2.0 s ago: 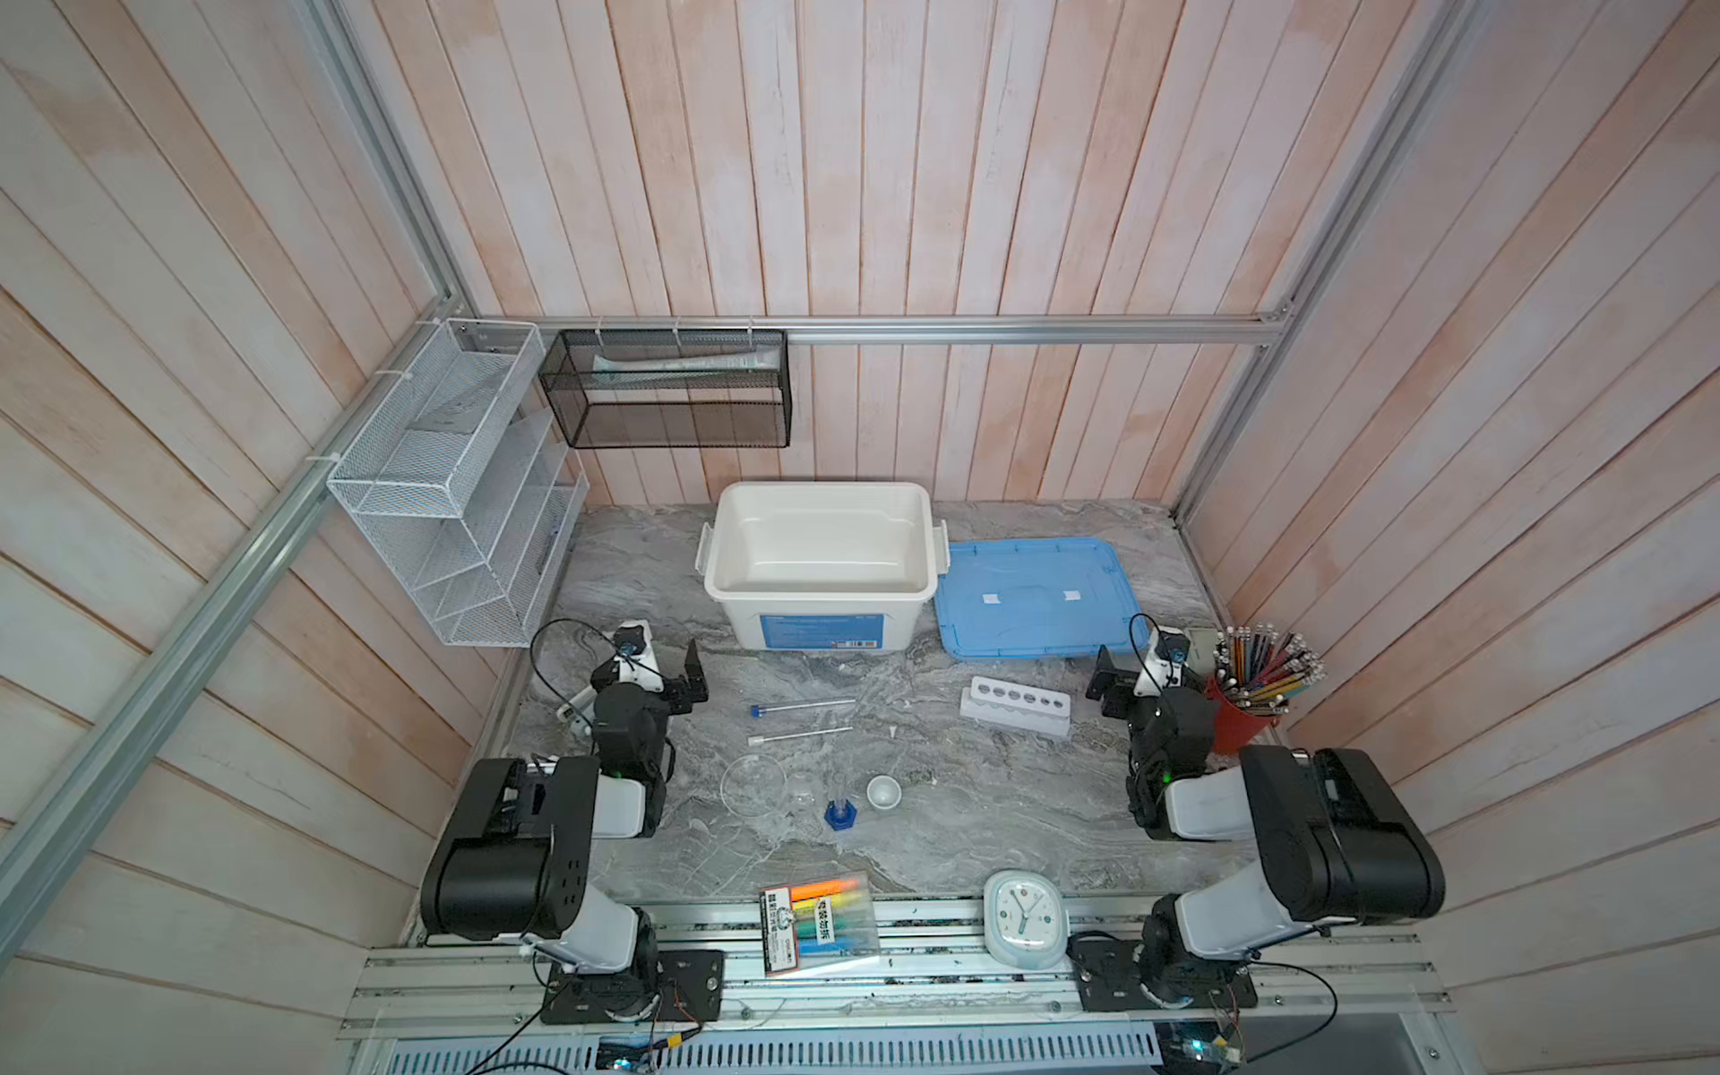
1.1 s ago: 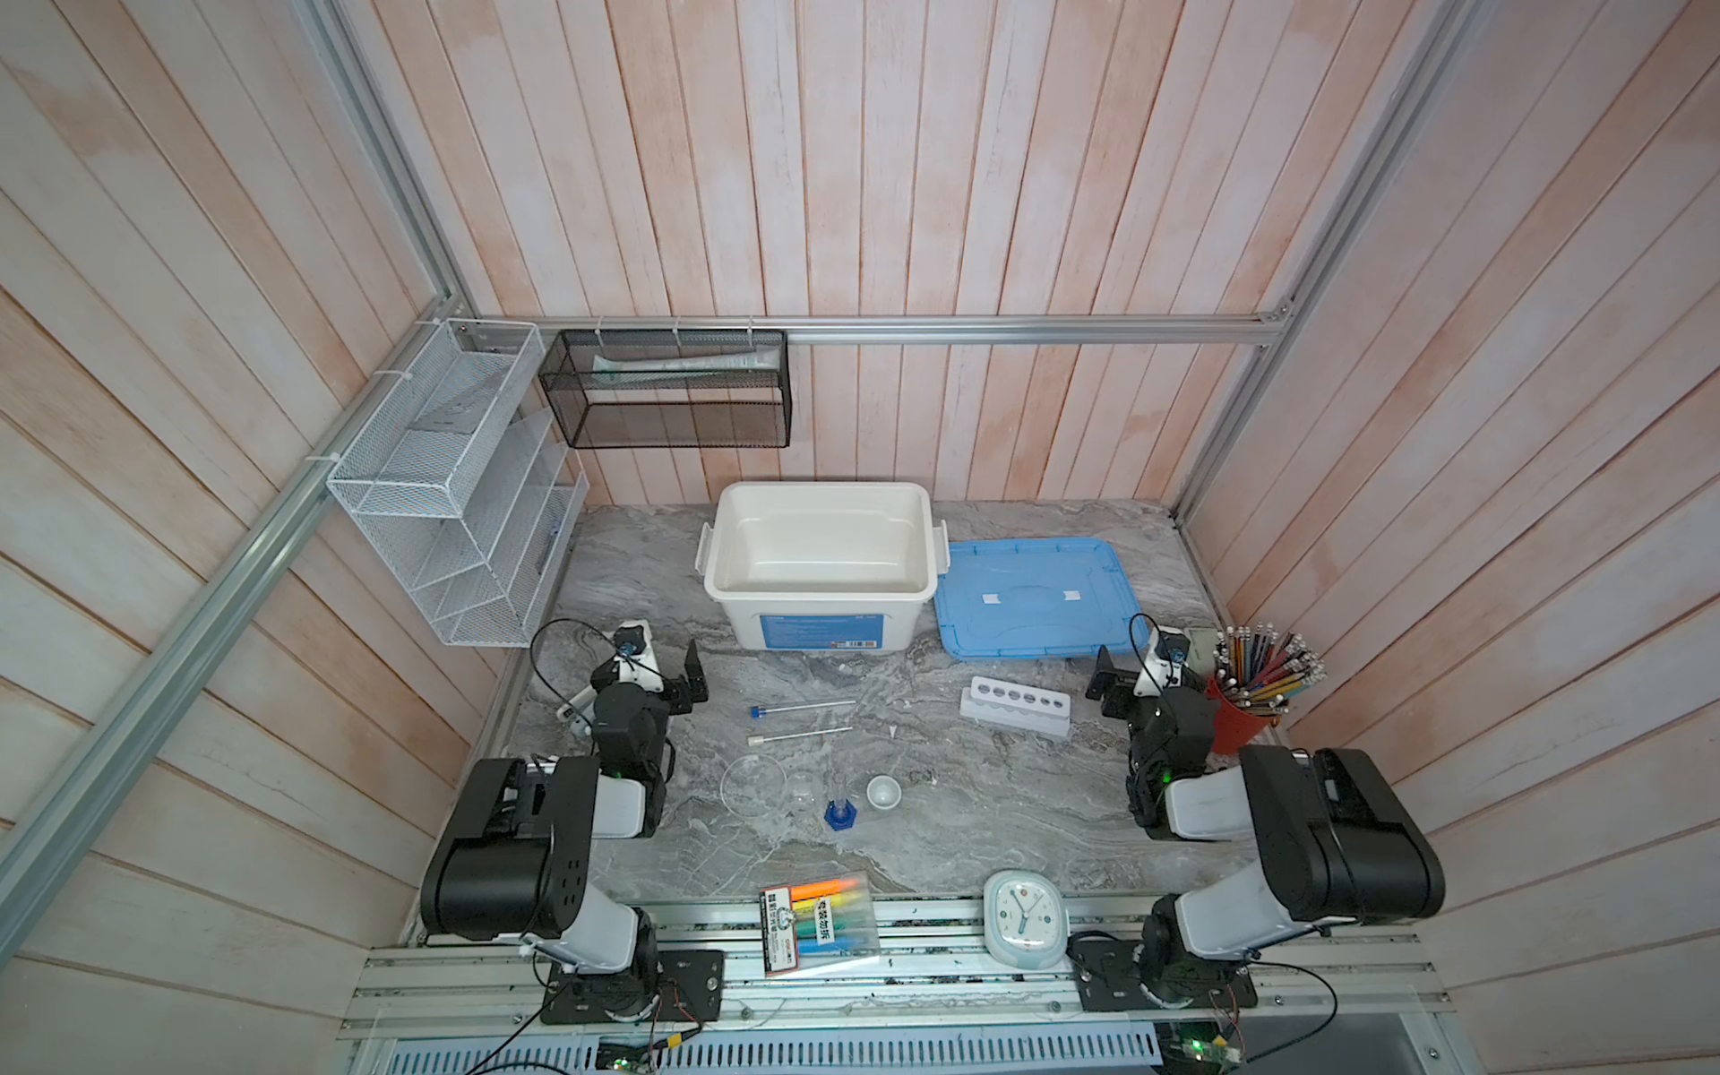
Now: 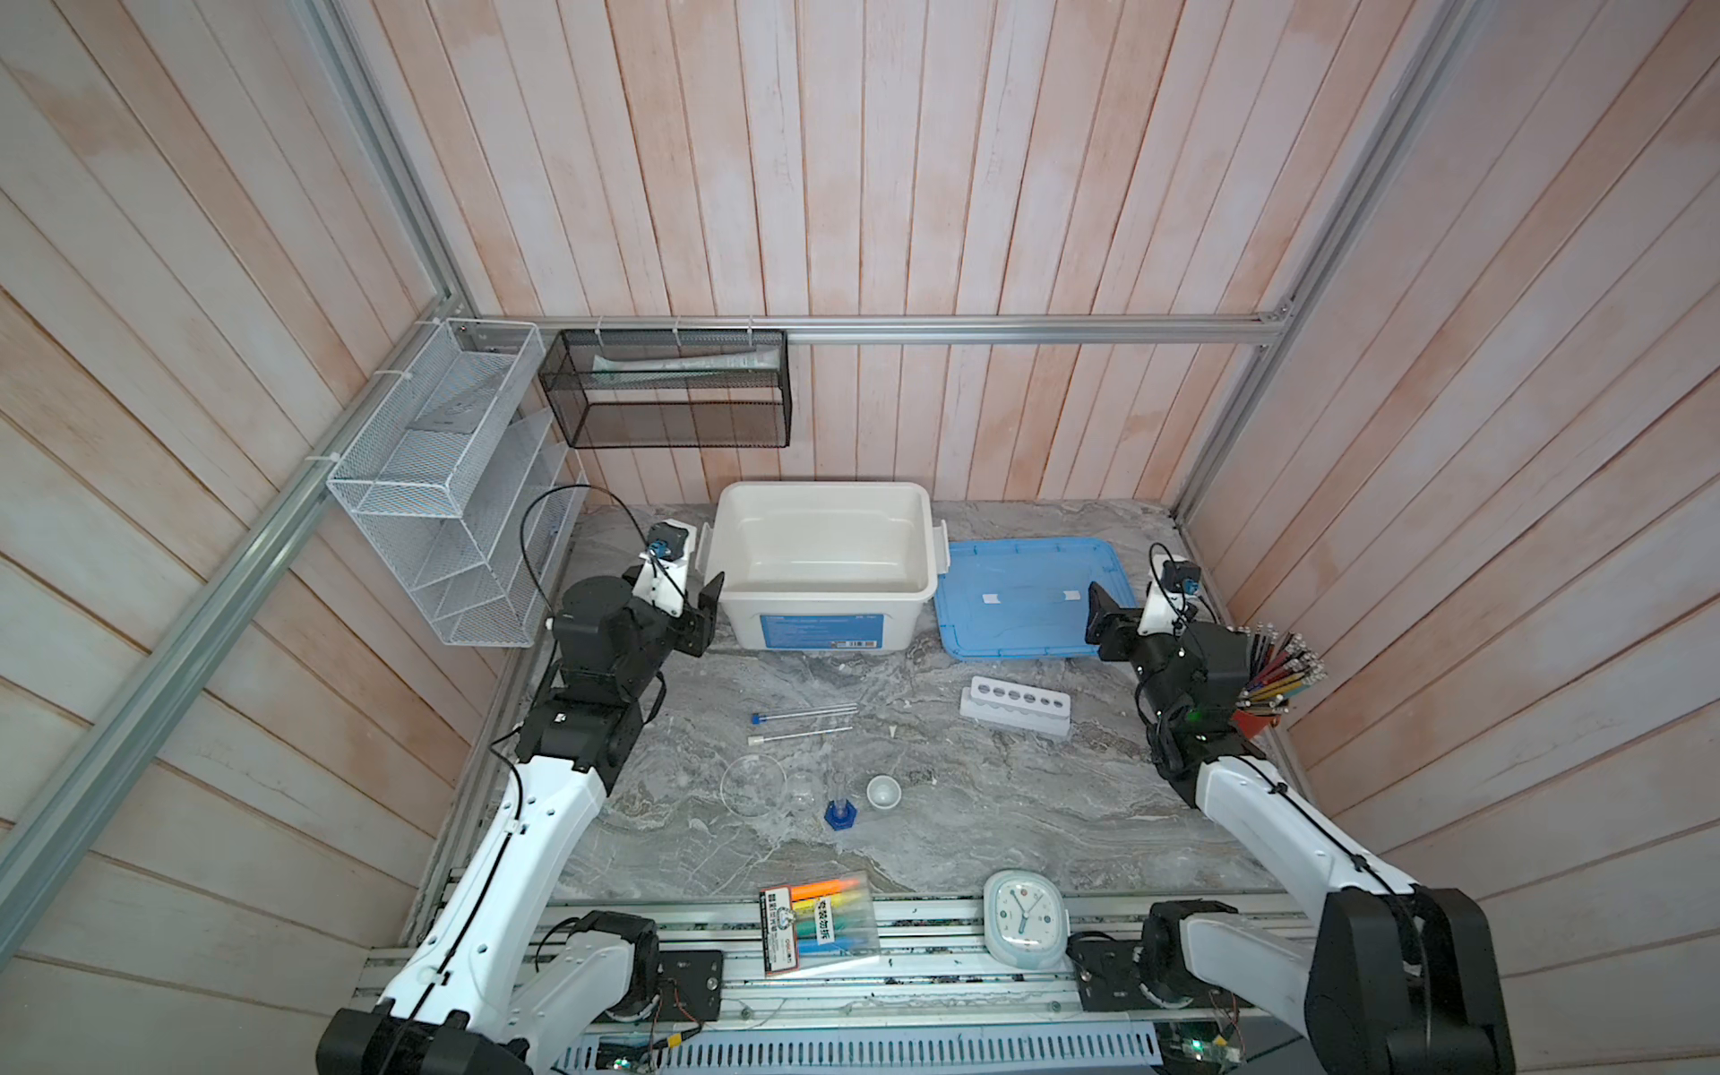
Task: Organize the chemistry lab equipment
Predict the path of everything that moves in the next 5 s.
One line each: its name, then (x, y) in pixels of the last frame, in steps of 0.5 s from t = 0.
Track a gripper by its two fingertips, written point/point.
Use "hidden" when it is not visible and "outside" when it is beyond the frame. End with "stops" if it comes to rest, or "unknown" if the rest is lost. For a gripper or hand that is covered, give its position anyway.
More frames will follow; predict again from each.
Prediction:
robot's left gripper: (678, 562)/(722, 577) (742, 668)/(769, 694) (762, 709)/(782, 734) (775, 718)/(791, 742) (780, 721)/(793, 743) (777, 725)/(789, 745) (781, 729)/(789, 743) (785, 733)/(790, 743) (790, 702)/(796, 713) (784, 700)/(790, 710) (743, 671)/(762, 691)
robot's right gripper: (1094, 585)/(1147, 587) (1031, 596)/(1077, 585) (1009, 613)/(1048, 601) (1002, 618)/(1039, 605) (1000, 621)/(1035, 608) (997, 626)/(1032, 614) (996, 628)/(1030, 615) (996, 629)/(1030, 617) (987, 629)/(1022, 614) (967, 620)/(1001, 600) (959, 638)/(991, 618)

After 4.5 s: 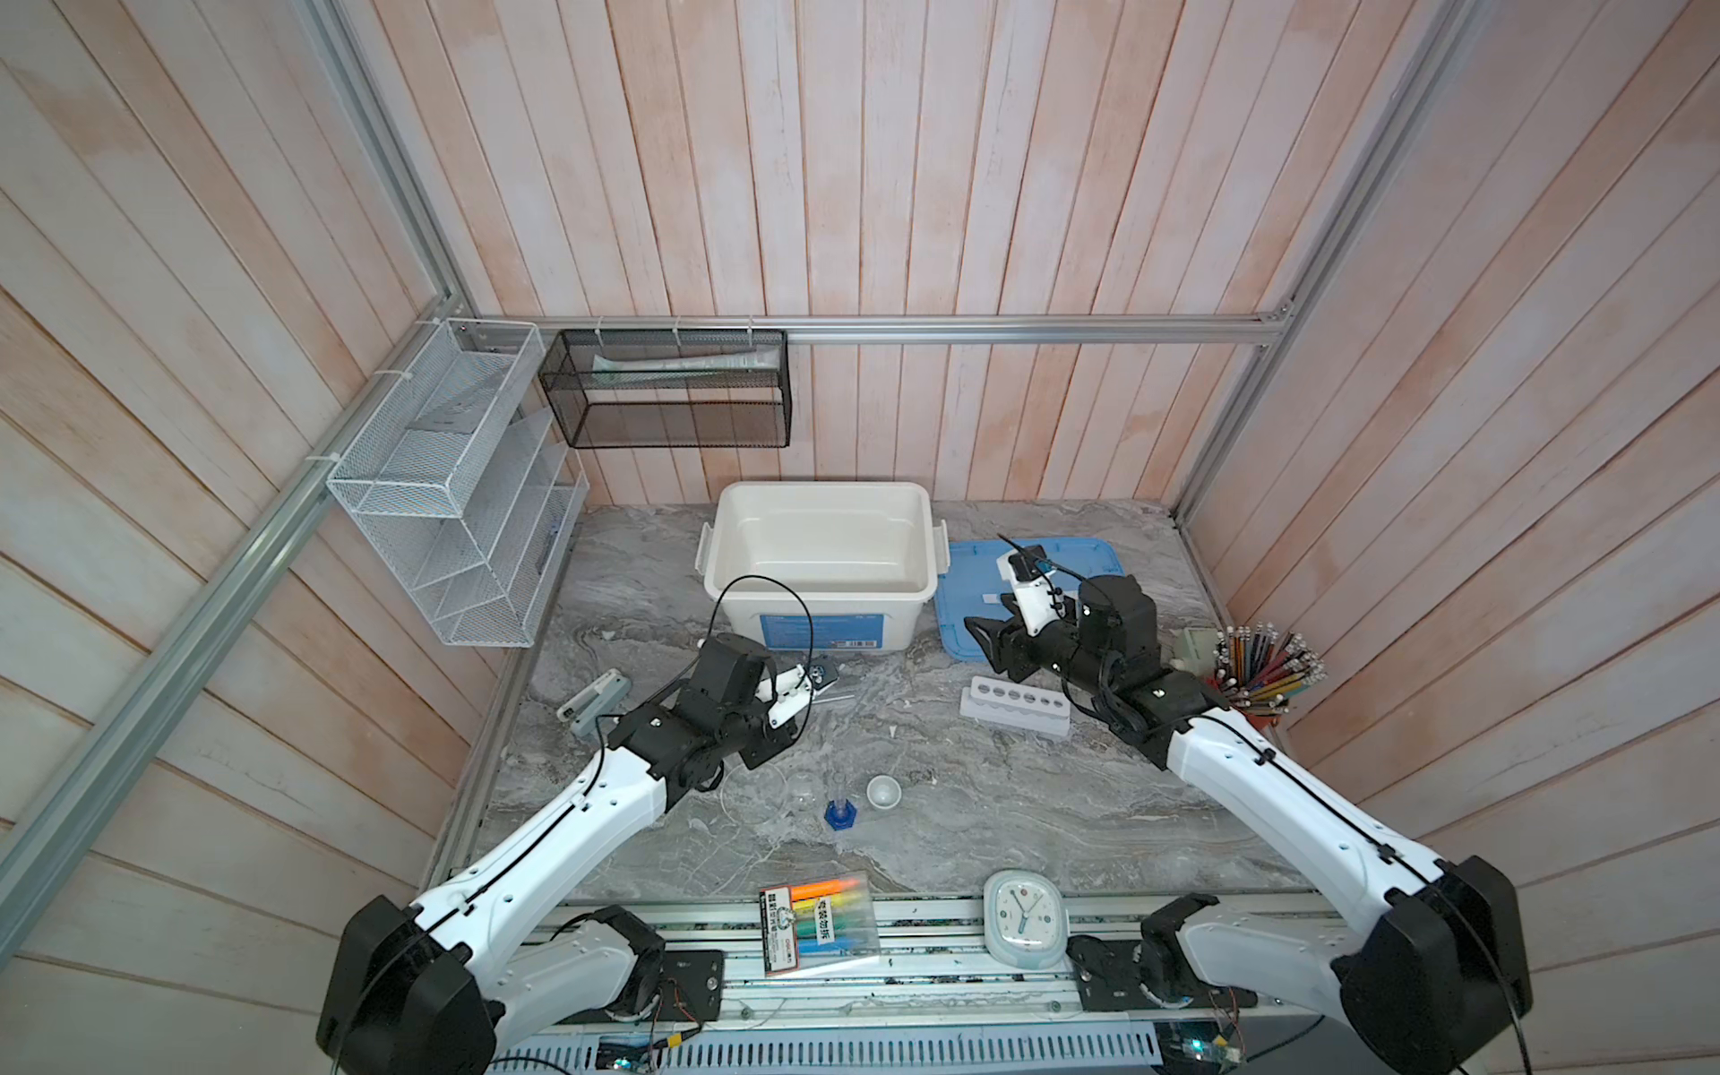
robot's left gripper: (784, 700)/(790, 710) (743, 671)/(762, 691) (700, 660)/(715, 688) (706, 694)/(713, 726) (706, 698)/(710, 727) (709, 706)/(711, 722) (732, 716)/(732, 727) (768, 724)/(769, 737) (780, 715)/(782, 743) (780, 722)/(782, 742) (782, 730)/(783, 738)
robot's right gripper: (967, 620)/(1001, 600) (959, 638)/(991, 618) (948, 653)/(977, 632) (940, 653)/(968, 632) (934, 660)/(960, 640) (934, 662)/(961, 642) (941, 662)/(969, 644) stops

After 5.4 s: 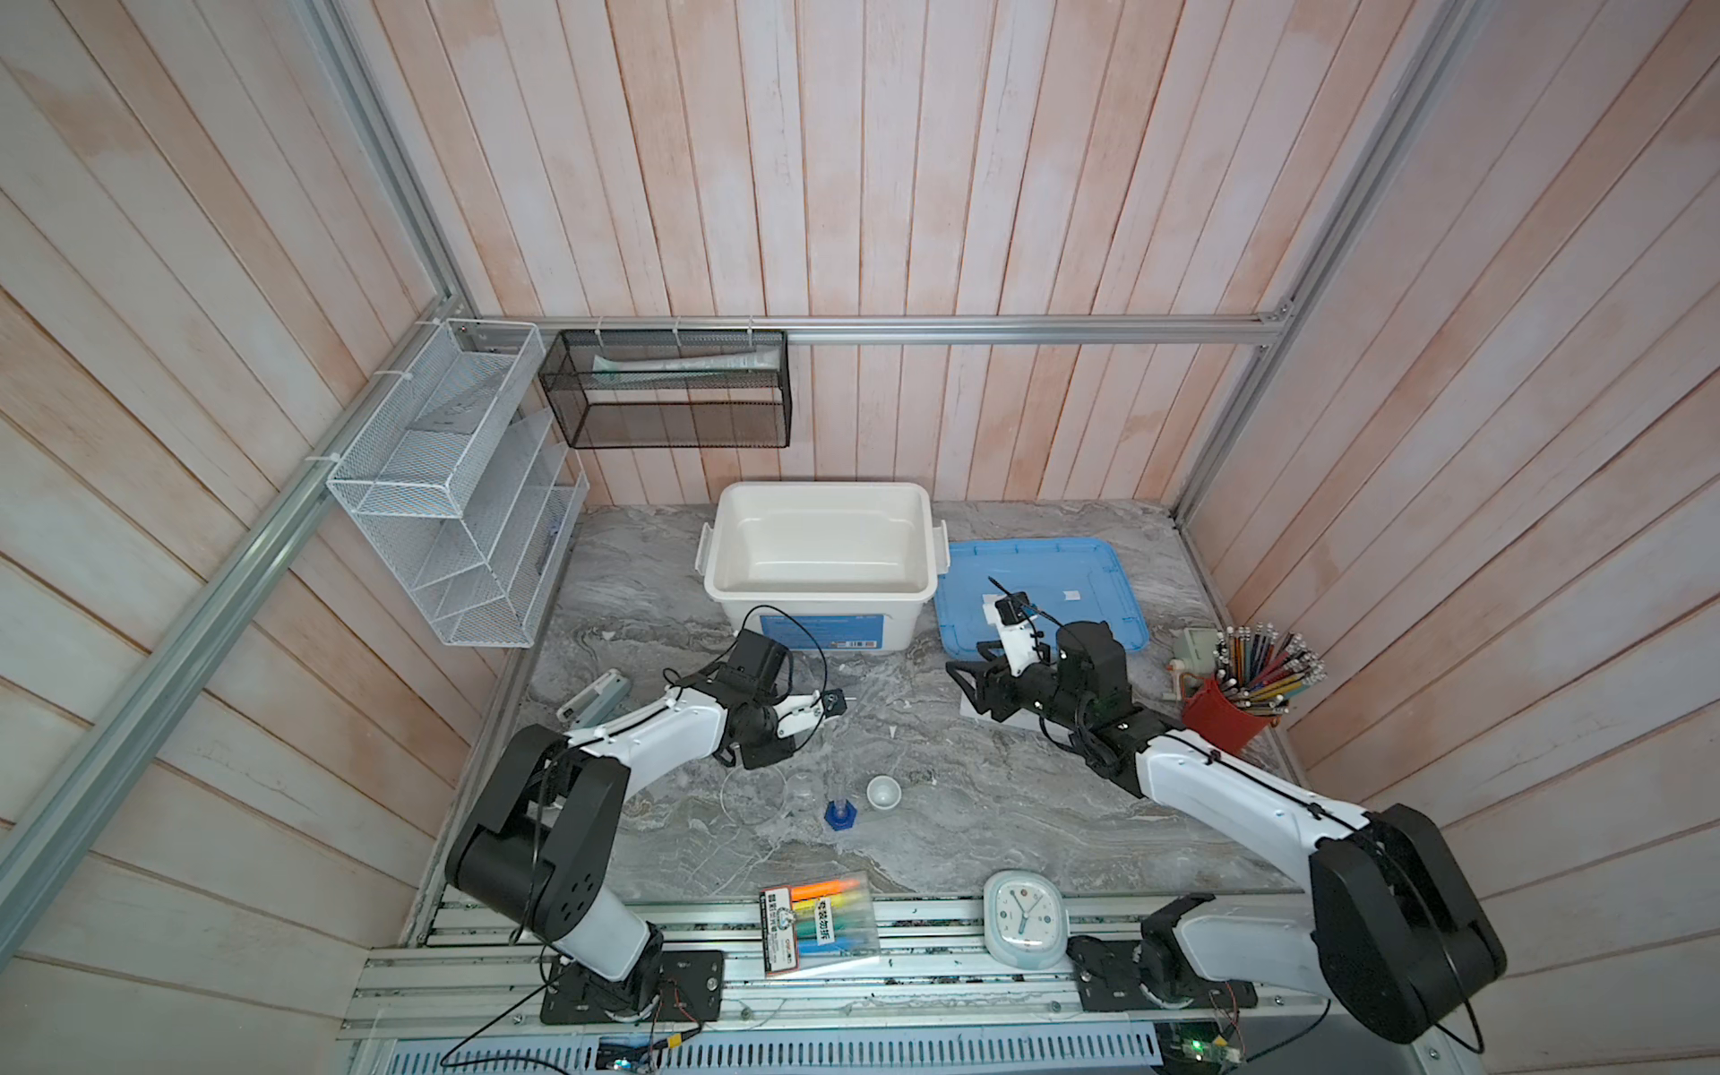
white-capped test tube: (793, 726) (784, 687) (800, 670) (818, 664) (819, 666) (820, 666) (815, 662) (831, 656) (926, 648) (1003, 645) (1014, 649)
robot's left gripper: (784, 730)/(786, 738) (789, 678)/(793, 686) (801, 664)/(807, 671) (814, 662)/(818, 669) (814, 665)/(819, 672) (814, 664)/(818, 672) (804, 653)/(818, 676) (742, 601)/(785, 633) (671, 573)/(741, 585) (685, 533)/(753, 546) (699, 538)/(764, 552)
robot's right gripper: (949, 665)/(978, 647) (963, 642)/(994, 624) (884, 649)/(906, 620) (840, 658)/(851, 631) (813, 649)/(821, 626) (811, 644)/(815, 632) (810, 640)/(812, 633) (825, 624)/(829, 617) (925, 613)/(931, 608) (1003, 608)/(1012, 605) (1017, 614)/(1025, 613)

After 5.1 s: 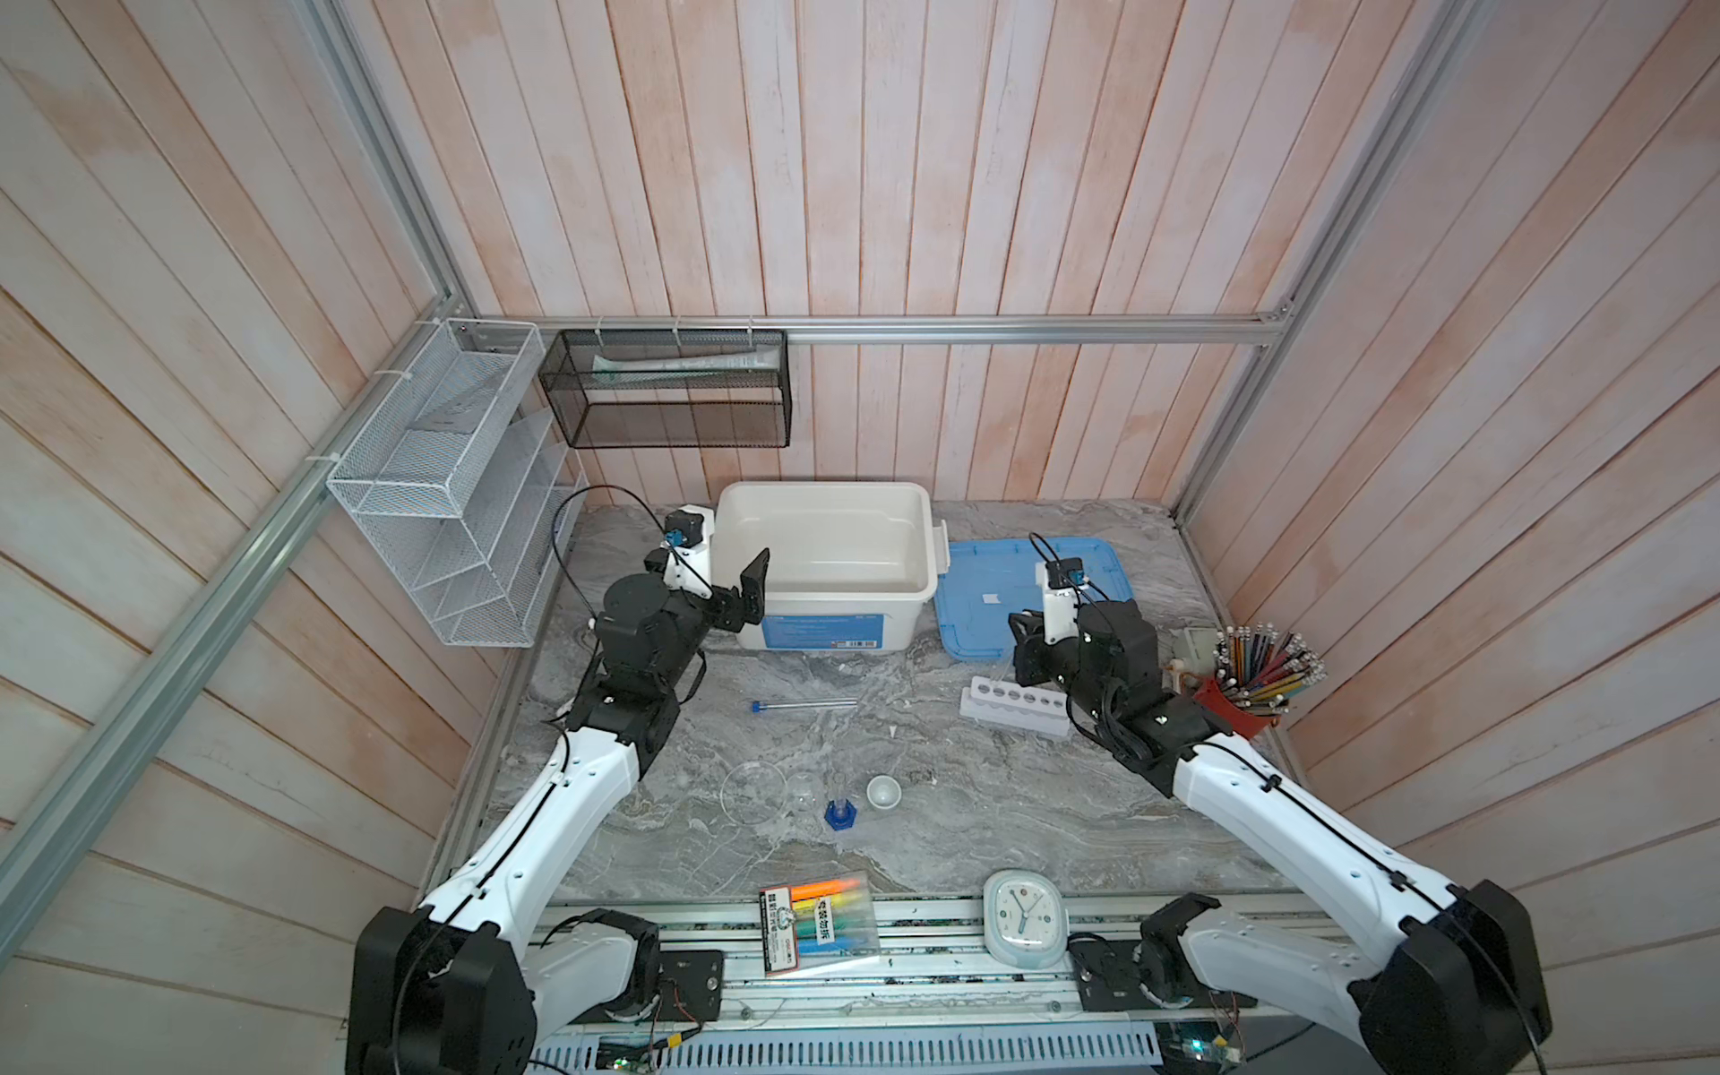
white-capped test tube: (1016, 650) (1005, 658) (1000, 661) (997, 672) (992, 680) (989, 683) (989, 683) (989, 683) (989, 683) hidden hidden
robot's left gripper: (702, 538)/(766, 553) (708, 539)/(771, 555) (710, 539)/(772, 556) (710, 540)/(772, 556) (710, 540)/(772, 556) (710, 540)/(772, 557) (722, 561)/(780, 581) (737, 614)/(772, 635) (766, 645)/(794, 675) (786, 672)/(801, 705) (785, 689)/(795, 716)
robot's right gripper: (1014, 617)/(1022, 615) (1004, 625)/(1012, 624) (999, 625)/(1007, 623) (996, 638)/(1004, 636) (994, 641)/(1002, 640) (989, 644)/(1002, 640) (987, 628)/(1018, 620) (994, 602)/(1025, 589) (963, 640)/(989, 622) stops

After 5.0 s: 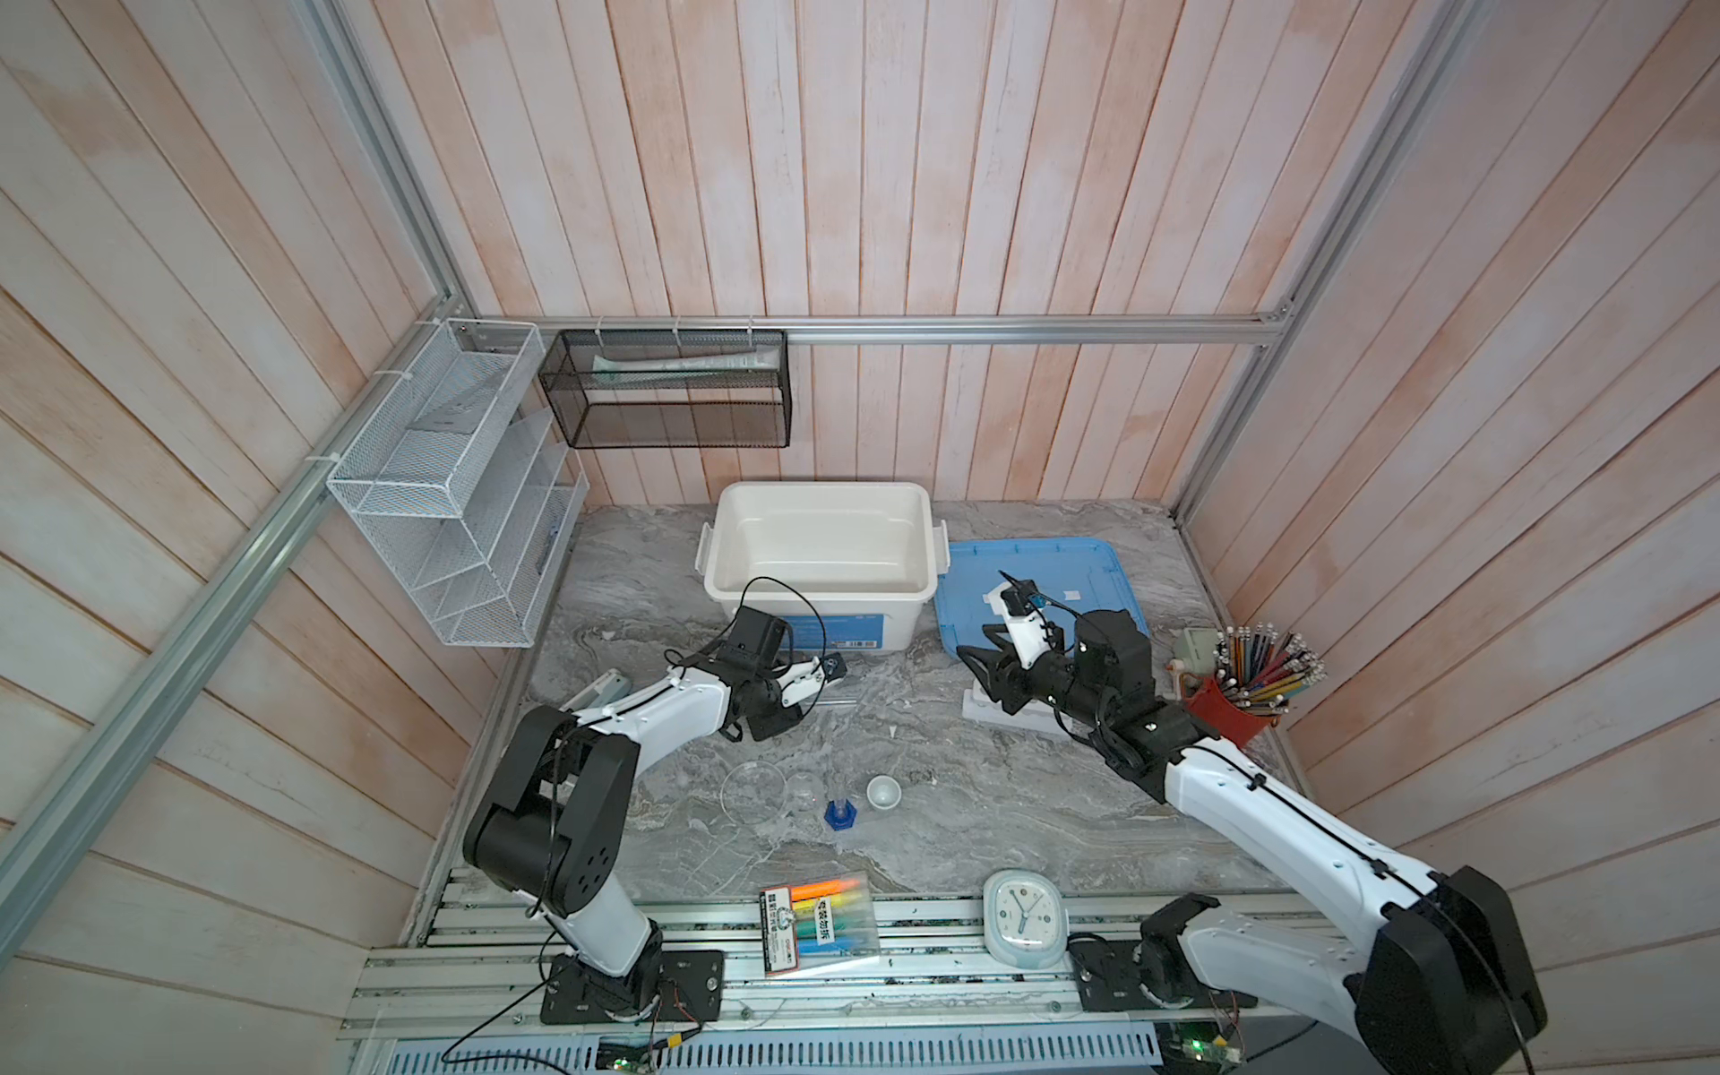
blue-capped test tube: (801, 704) (801, 704) (801, 704) (801, 704) (809, 680) (836, 675) (847, 707) (857, 718) (855, 722) (852, 723) (843, 711)
robot's left gripper: (785, 690)/(794, 716) (786, 692)/(795, 719) (789, 700)/(795, 719) (794, 705)/(798, 715) (799, 667)/(803, 678) (813, 673)/(817, 685) (824, 698)/(826, 711) (826, 707)/(826, 720) (832, 709)/(831, 722) (830, 710)/(829, 722) (830, 686)/(828, 737)
robot's right gripper: (960, 648)/(983, 630) (960, 650)/(983, 632) (961, 650)/(985, 632) (961, 651)/(985, 635) (959, 659)/(982, 642) (935, 661)/(954, 634) (899, 690)/(912, 661) (870, 720)/(879, 691) (855, 731)/(861, 707) (851, 731)/(853, 723) (845, 720)/(847, 712)

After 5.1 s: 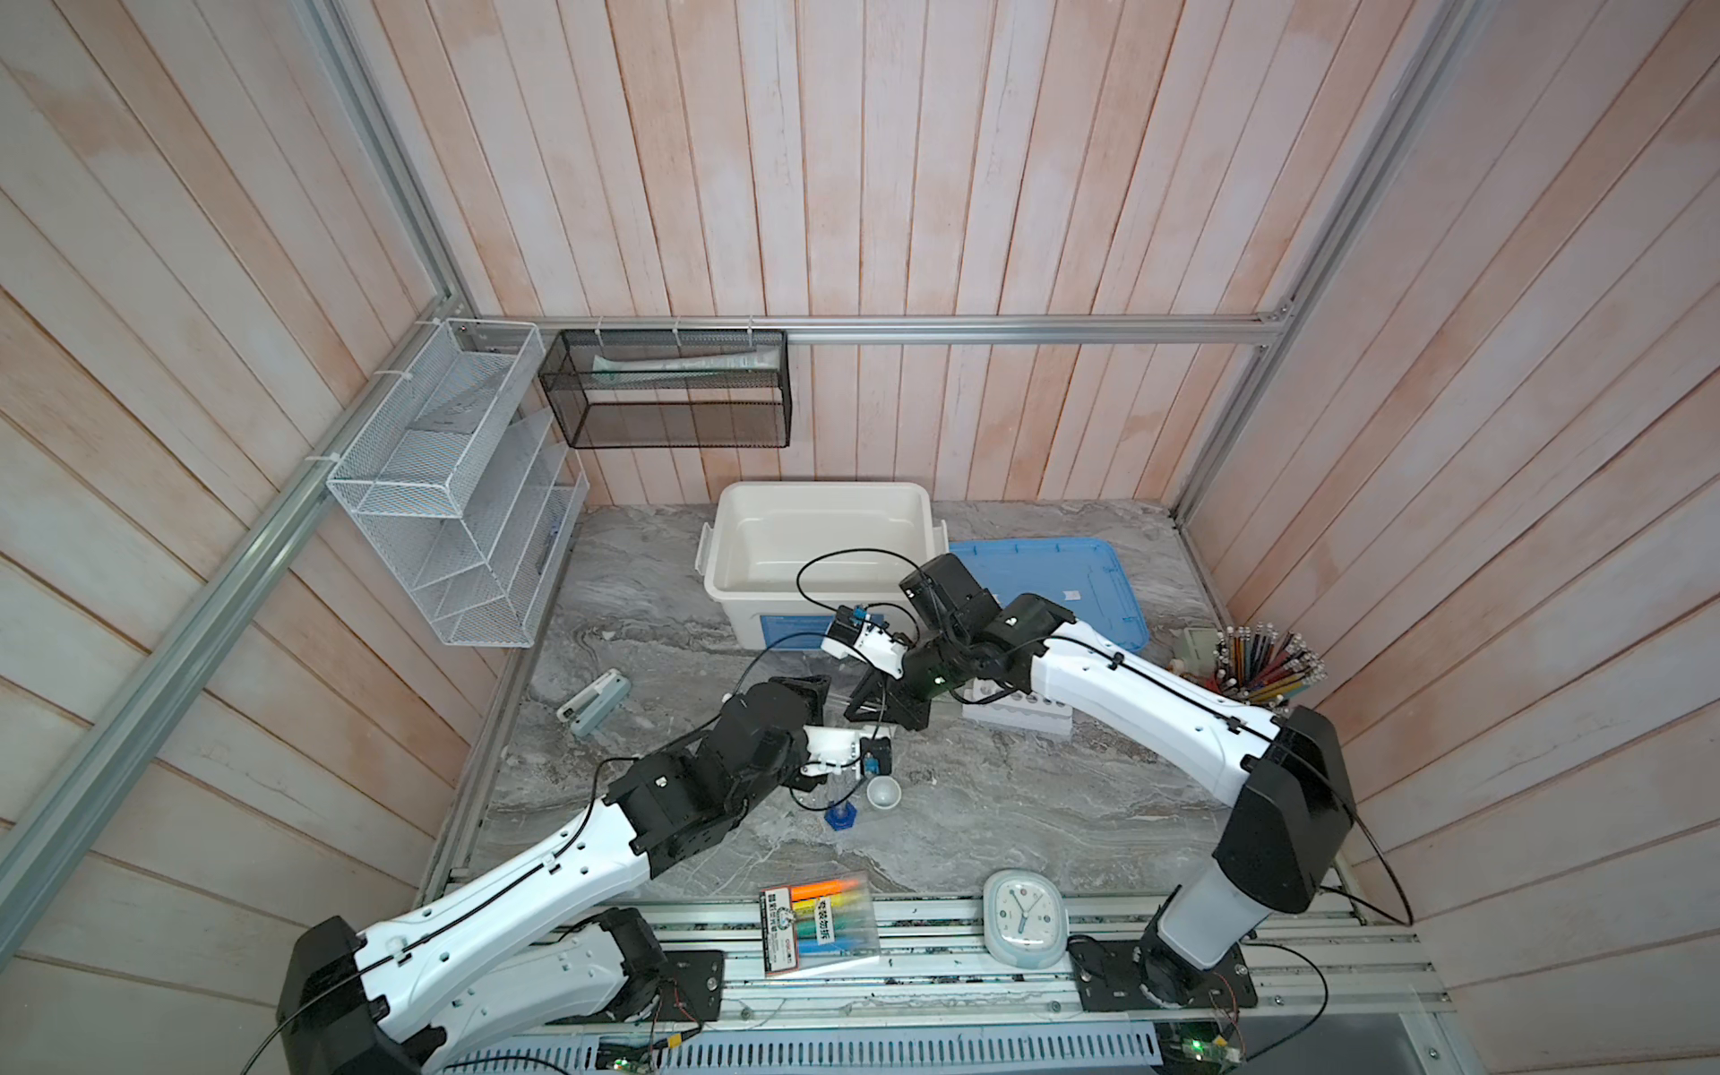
blue-capped test tube: (841, 709) (873, 623) (872, 604) (870, 600) (869, 601) (873, 599) (881, 597) (994, 623) (1043, 675) hidden hidden
robot's left gripper: (826, 678)/(828, 730) (775, 585)/(823, 615) (833, 580)/(858, 601) (847, 576)/(863, 590) (866, 577)/(875, 586) (876, 583)/(881, 588) (892, 578)/(897, 584) (997, 601)/(1005, 610) (1054, 643)/(1061, 652) (1041, 642)/(1048, 649) (1034, 645)/(1042, 652)
robot's right gripper: (848, 715)/(850, 707) (893, 650)/(898, 642) (884, 631)/(889, 623) (883, 629)/(888, 621) (882, 628)/(887, 621) (880, 629)/(885, 622) (902, 634)/(916, 615) (1077, 594)/(1104, 585) (1134, 607)/(1163, 606) stops

